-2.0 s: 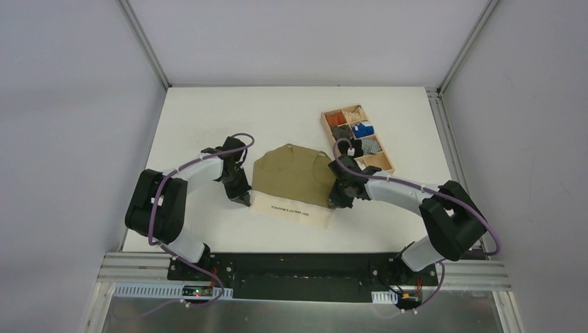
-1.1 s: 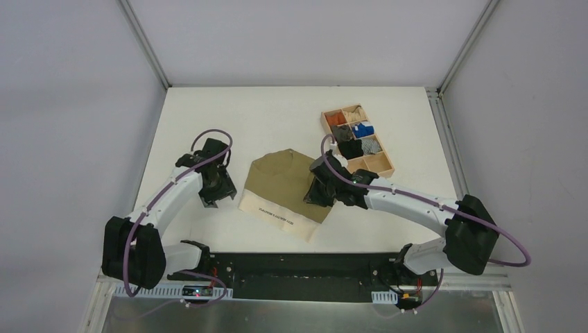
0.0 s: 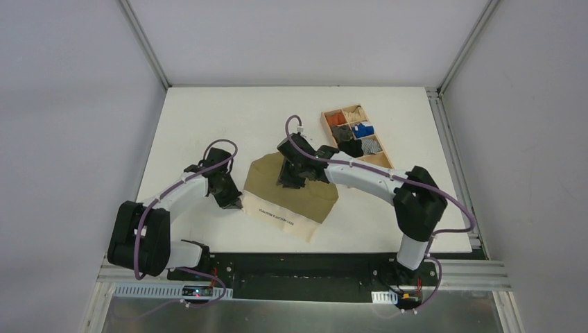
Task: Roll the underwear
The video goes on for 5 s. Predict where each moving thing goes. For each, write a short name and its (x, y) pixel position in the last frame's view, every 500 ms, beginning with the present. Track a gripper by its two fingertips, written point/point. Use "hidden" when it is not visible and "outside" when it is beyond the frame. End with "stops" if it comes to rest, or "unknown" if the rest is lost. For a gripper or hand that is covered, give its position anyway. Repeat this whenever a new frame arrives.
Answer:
robot's left gripper: (241, 206)/(241, 205) (240, 210)/(240, 209) (240, 210)/(241, 210) (240, 212)/(241, 211) (241, 212)/(242, 212) (241, 212)/(242, 212) (242, 209)/(243, 209) (250, 196)/(251, 195) (271, 210)/(272, 210) (276, 211)/(277, 211) (285, 219)/(286, 219)
robot's right gripper: (278, 182)/(283, 184) (250, 171)/(258, 174) (250, 169)/(255, 171) (249, 168)/(255, 170) (246, 166)/(252, 168) (249, 168)/(249, 168) (248, 162)/(248, 162) (268, 146)/(268, 146) (294, 165)/(294, 165) (305, 169)/(305, 169) (315, 183)/(315, 183)

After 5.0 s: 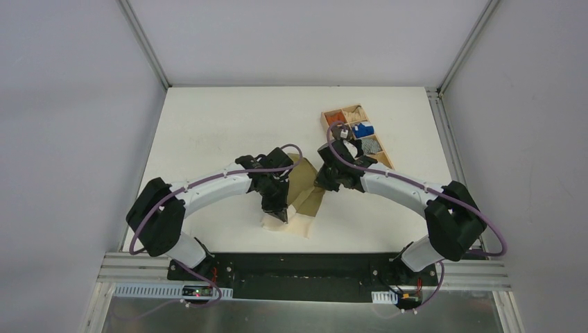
robot's left gripper: (286, 219)/(287, 219) (292, 217)/(293, 216) (296, 218)/(297, 218) (292, 224)/(308, 223) (279, 202)/(286, 199) (266, 208)/(271, 205) (267, 210)/(272, 207) (268, 209)/(273, 206) (267, 212)/(273, 208) (267, 214)/(274, 210) (268, 217)/(274, 213)
robot's right gripper: (316, 183)/(316, 183) (318, 183)/(318, 183) (320, 181)/(320, 181) (320, 181)/(324, 184) (317, 185)/(323, 188) (305, 220)/(309, 222) (314, 221)/(317, 222) (306, 233)/(307, 233) (314, 228)/(319, 230) (309, 222)/(320, 226) (312, 224)/(312, 224)

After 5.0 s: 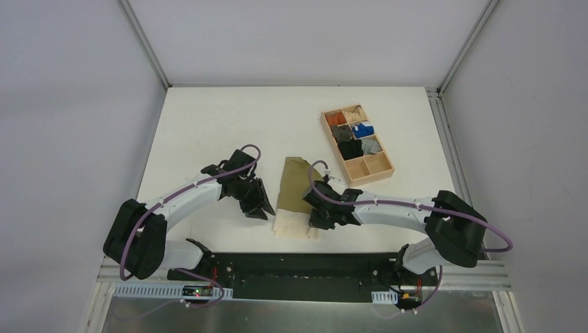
olive underwear with cream waistband: (299, 199) (304, 203) (309, 206) (309, 208) (309, 209) (309, 209) (309, 209) (304, 206) (300, 204) stops
robot's left gripper: (268, 217)/(274, 213) (269, 216)/(276, 212) (274, 214)/(281, 210) (288, 203)/(294, 199) (290, 201)/(296, 197) (300, 216)/(300, 216) (294, 229)/(295, 229) (281, 214)/(282, 214) (269, 196)/(272, 196) (274, 217)/(281, 219) (277, 204)/(295, 210)
robot's right gripper: (311, 224)/(311, 224) (321, 223)/(321, 223) (322, 226)/(334, 232) (323, 232)/(330, 236) (317, 237)/(328, 241) (340, 207)/(340, 207) (334, 197)/(334, 197) (324, 209)/(324, 209) (319, 197)/(320, 198) (334, 203)/(343, 213) (330, 193)/(342, 202)

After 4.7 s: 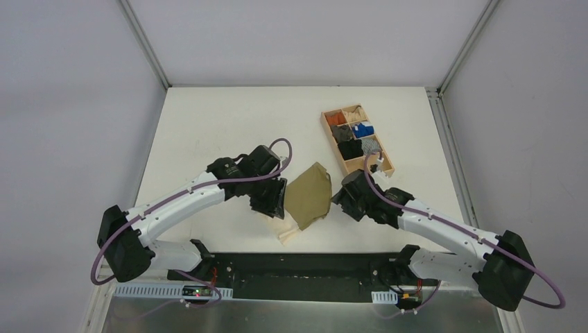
robot's left gripper: (274, 214)/(283, 216) (277, 205)/(301, 215) (282, 216)/(301, 225) (284, 233)/(298, 244) (286, 231)/(296, 240) (284, 227)/(294, 236) (285, 231)/(292, 238) (285, 233)/(290, 238) (284, 236)/(285, 237) (284, 234)/(288, 238) (282, 235)/(290, 243)
robot's right gripper: (332, 199)/(344, 208) (332, 198)/(344, 207) (334, 200)/(345, 210) (328, 203)/(339, 213) (328, 203)/(339, 213) (328, 204)/(339, 214) (328, 204)/(339, 214) (328, 206)/(339, 215) (321, 206)/(329, 214) (320, 208)/(329, 216) (323, 210)/(332, 218)

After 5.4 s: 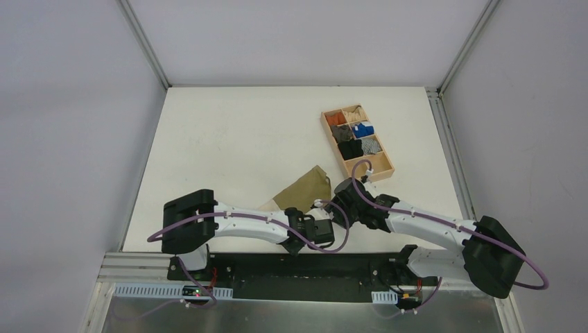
olive underwear with cream waistband: (296, 206) (296, 206) (296, 206) (295, 202) (294, 198) stops
robot's left gripper: (285, 239)/(288, 242) (284, 238)/(284, 239) (283, 235)/(284, 236) (282, 228)/(283, 229) (266, 215)/(267, 215) (261, 213)/(262, 213) (265, 216)/(276, 221) (268, 211)/(279, 214) (269, 206)/(284, 211) (270, 201)/(283, 209) (274, 206)/(279, 209)
robot's right gripper: (323, 210)/(332, 219) (318, 214)/(327, 222) (321, 218)/(321, 218) (320, 207)/(320, 207) (311, 191)/(311, 191) (305, 182)/(305, 182) (310, 191)/(310, 191) (314, 195)/(314, 195) stops

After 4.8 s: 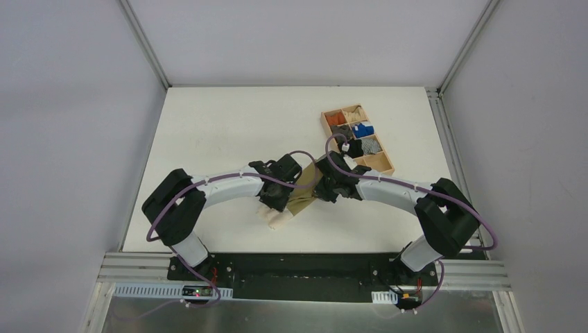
robot's left gripper: (273, 205)/(281, 209) (276, 207)/(277, 207) (275, 204)/(276, 204) (269, 205)/(270, 206) (265, 203)/(266, 203) (263, 203)/(264, 203) (249, 193)/(262, 195) (260, 202)/(261, 201) (254, 204)/(255, 204) (255, 194)/(256, 193) (257, 203)/(258, 203)
robot's right gripper: (314, 194)/(314, 194) (314, 194)/(314, 194) (314, 192)/(314, 192) (306, 178)/(306, 178) (301, 177)/(301, 177) (299, 179)/(299, 179) (295, 165)/(307, 173) (306, 175)/(306, 175) (295, 175)/(295, 175) (298, 171)/(298, 171) (304, 179)/(304, 179)

